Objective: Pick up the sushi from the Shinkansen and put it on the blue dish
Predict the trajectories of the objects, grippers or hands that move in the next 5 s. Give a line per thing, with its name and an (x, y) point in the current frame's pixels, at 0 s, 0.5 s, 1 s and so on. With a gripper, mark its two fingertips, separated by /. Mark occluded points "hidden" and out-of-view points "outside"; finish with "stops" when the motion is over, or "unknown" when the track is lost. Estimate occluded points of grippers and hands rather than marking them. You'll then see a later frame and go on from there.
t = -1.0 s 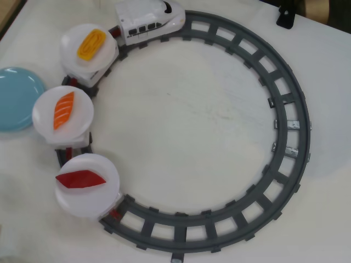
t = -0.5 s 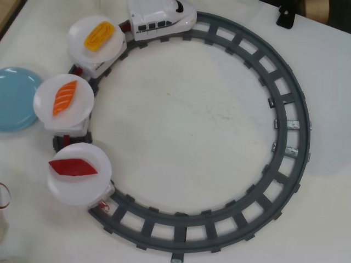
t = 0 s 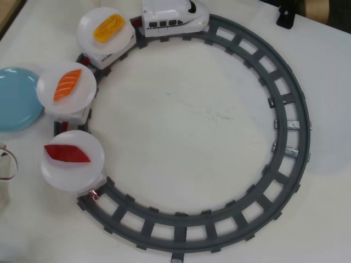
red tuna sushi: (67, 154) (63, 141) (61, 127) (60, 114) (61, 103) (63, 92) (46, 67) (11, 71) hidden (3, 100) (11, 102)
orange salmon sushi: (67, 85) (72, 73) (77, 62) (84, 51) (92, 41) (100, 32) (110, 25) (120, 18) (132, 12) (143, 8) (155, 5)
yellow egg sushi: (109, 28) (119, 22) (129, 16) (141, 11) (152, 8) (163, 5) (176, 4) (188, 4) (201, 5) (213, 8) (224, 11)
white toy Shinkansen locomotive: (174, 15) (186, 16) (198, 17) (209, 20) (220, 23) (231, 26) (241, 31) (251, 36) (260, 44) (269, 52) (276, 60)
white train car with plate: (106, 37) (116, 29) (127, 23) (139, 18) (150, 15) (161, 12) (173, 10) (185, 10) (197, 12) (209, 15) (220, 18)
white train car with plate: (67, 91) (71, 81) (78, 70) (85, 60) (93, 50) (101, 41) (111, 33) (121, 26) (133, 21) (144, 17) (155, 14)
white train car with plate: (73, 163) (69, 150) (66, 138) (64, 125) (64, 112) (66, 100) (69, 88) (73, 75) (80, 65) (88, 55) (97, 46)
white robot gripper: outside outside (36, 107)/(34, 131) (49, 101)/(46, 125) (60, 93)/(56, 113) (64, 86)/(60, 100) (47, 61)/(44, 75) (13, 65)/(9, 79) outside (2, 92)/(0, 106) outside

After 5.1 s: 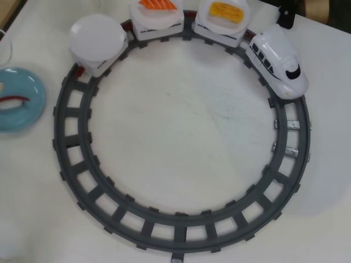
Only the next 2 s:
orange salmon sushi: (157, 4) (171, 3) (184, 3) (197, 4) (207, 5)
yellow egg sushi: (227, 12) (237, 17) (248, 22) (259, 30) (267, 36)
white toy Shinkansen locomotive: (278, 62) (285, 73) (290, 84) (294, 97) (297, 107)
white train car with plate: (223, 19) (234, 24) (246, 29) (255, 37) (263, 43)
white train car with plate: (157, 13) (169, 11) (182, 11) (194, 12) (203, 13)
white train car with plate: (98, 44) (108, 36) (118, 29) (129, 23) (138, 18)

